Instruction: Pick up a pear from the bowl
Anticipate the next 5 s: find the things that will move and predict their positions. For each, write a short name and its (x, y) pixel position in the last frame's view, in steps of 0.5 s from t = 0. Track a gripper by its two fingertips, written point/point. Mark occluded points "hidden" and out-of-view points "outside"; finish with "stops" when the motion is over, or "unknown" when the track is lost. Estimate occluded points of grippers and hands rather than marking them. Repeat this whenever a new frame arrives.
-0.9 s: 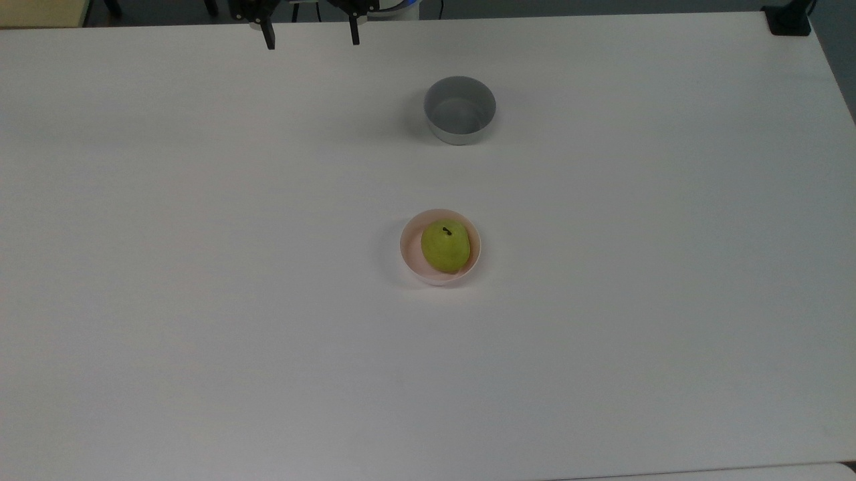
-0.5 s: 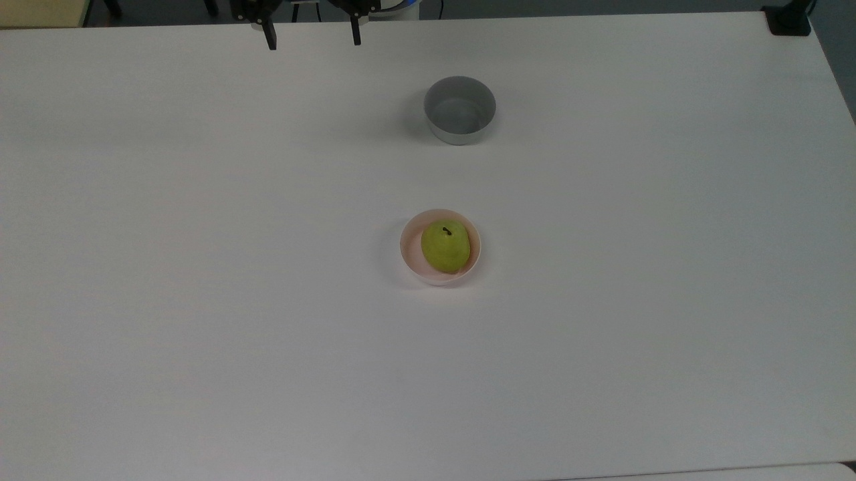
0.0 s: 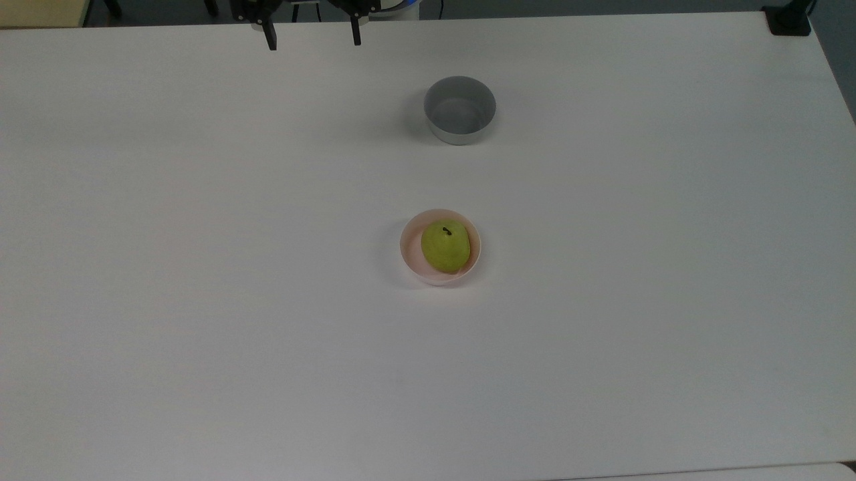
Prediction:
green pear: (445, 246) (445, 246) (445, 246) (445, 246) (445, 246) (445, 246) (444, 248) (427, 224) (400, 158) (362, 73) (294, 45)
gripper: (277, 45)/(353, 41) (286, 68)/(356, 48) (341, 137)/(409, 121) (404, 205)/(467, 196) (418, 234)/(477, 224) (418, 240)/(472, 230) (428, 244)/(462, 238) (410, 229)/(447, 224) (386, 166)/(427, 162) (335, 54)/(380, 49) (273, 32)/(318, 25)

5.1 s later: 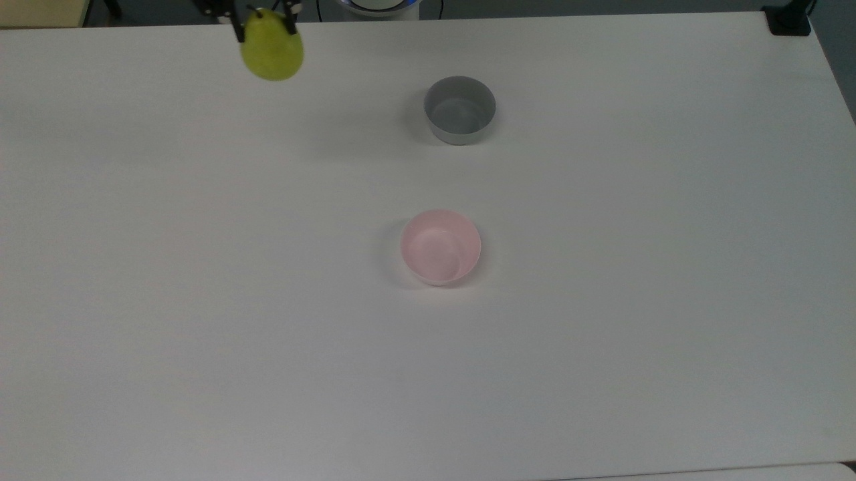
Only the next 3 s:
green pear: (272, 44) (223, 111) (206, 172) (217, 218) (218, 226) stops
gripper: (244, 37)/(289, 30) (196, 101)/(239, 96) (181, 166)/(221, 162) (192, 213)/(228, 209) (192, 219)/(231, 216) (173, 202)/(236, 197) (183, 125)/(253, 125)

